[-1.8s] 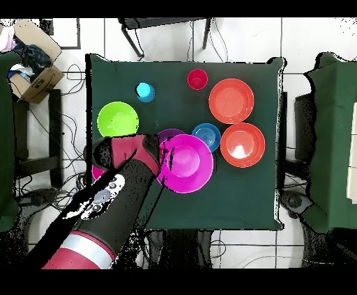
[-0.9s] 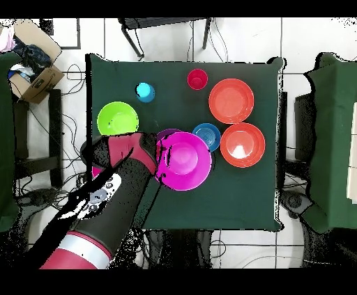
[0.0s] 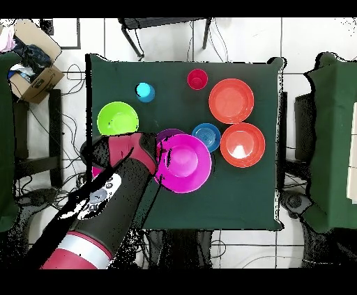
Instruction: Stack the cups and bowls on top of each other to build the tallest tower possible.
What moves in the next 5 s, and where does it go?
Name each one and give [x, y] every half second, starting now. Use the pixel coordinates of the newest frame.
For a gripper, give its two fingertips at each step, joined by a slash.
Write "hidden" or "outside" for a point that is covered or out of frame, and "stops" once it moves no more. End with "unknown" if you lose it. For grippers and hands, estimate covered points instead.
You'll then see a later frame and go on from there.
large magenta bowl: [182, 164] [182, 164] [182, 164] [182, 164] [181, 169] [173, 173] [168, 175] [173, 174] [188, 171] [203, 162] [209, 137]
gripper: [165, 148]/[165, 148] [165, 148]/[165, 148] [165, 148]/[165, 148] [165, 148]/[165, 148] [162, 147]/[169, 149] [161, 146]/[170, 150] [161, 147]/[170, 150] [167, 146]/[176, 150] [181, 143]/[190, 147] [186, 144]/[195, 148] [183, 144]/[192, 148]

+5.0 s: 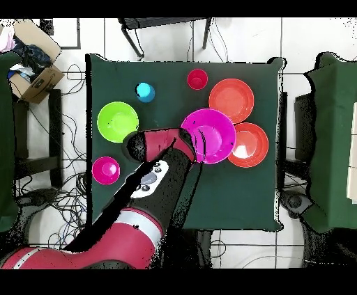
gripper: [183, 144]/[192, 148] [180, 143]/[189, 146] [179, 145]/[189, 149] [182, 144]/[192, 147] [187, 143]/[197, 146] [186, 147]/[196, 151] [184, 149]/[194, 153] [172, 154]/[183, 158] [160, 155]/[170, 159] [156, 159]/[166, 163] [152, 160]/[162, 164]

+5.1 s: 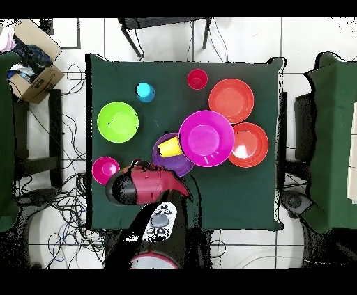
gripper: [152, 160]/[162, 164] [153, 162]/[163, 165] [153, 165]/[163, 166] [153, 167]/[163, 168] [153, 166]/[163, 166] [150, 161]/[160, 159] [152, 157]/[162, 156] [153, 157]/[163, 156] [154, 162]/[163, 161] [155, 167]/[164, 165] [158, 168]/[167, 167]

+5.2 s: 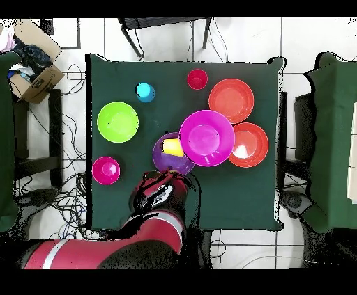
purple bowl: [175, 154] [178, 152] [176, 154] [167, 161] [159, 170] [162, 180] [168, 188] [173, 179] [195, 168] [209, 158] [207, 144]
yellow cup: [172, 147] [177, 146] [176, 151] [169, 164] [163, 170] [164, 183] [172, 190] [178, 178] [200, 168] [213, 159] [209, 148]
gripper: [159, 167]/[168, 166] [164, 163]/[166, 163] [162, 160]/[162, 160] [147, 159]/[147, 159] [140, 169]/[140, 169] [142, 177]/[142, 177] [149, 182]/[149, 182] [151, 172]/[151, 172] [176, 158]/[176, 158] [188, 149]/[188, 149] [183, 140]/[183, 140]

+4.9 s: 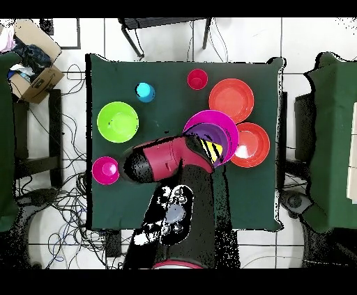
purple bowl: [206, 146] [208, 138] [208, 138] [206, 138] [208, 140] stops
yellow cup: [209, 150] [209, 143] [211, 143] [209, 142] [210, 144] [211, 143] [209, 135] [209, 132] stops
gripper: [183, 141]/[183, 141] [184, 135]/[184, 135] [186, 136]/[186, 136] [184, 137]/[184, 137] [186, 138]/[186, 138] [187, 138]/[187, 138] [187, 138]/[189, 138] [186, 138]/[197, 138] [191, 138]/[202, 137] [212, 130]/[223, 131] [233, 131]/[246, 131]

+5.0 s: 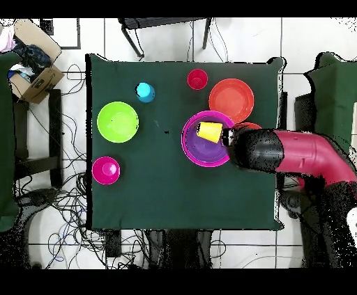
gripper: [233, 131]/[246, 131] [220, 117]/[232, 110] [206, 119]/[213, 107] [213, 139]/[212, 126] [226, 143]/[225, 130] [244, 144]/[243, 131] [254, 144]/[253, 132] [256, 140]/[253, 129] [258, 140]/[254, 130] [259, 146]/[255, 136] [258, 153]/[253, 143]

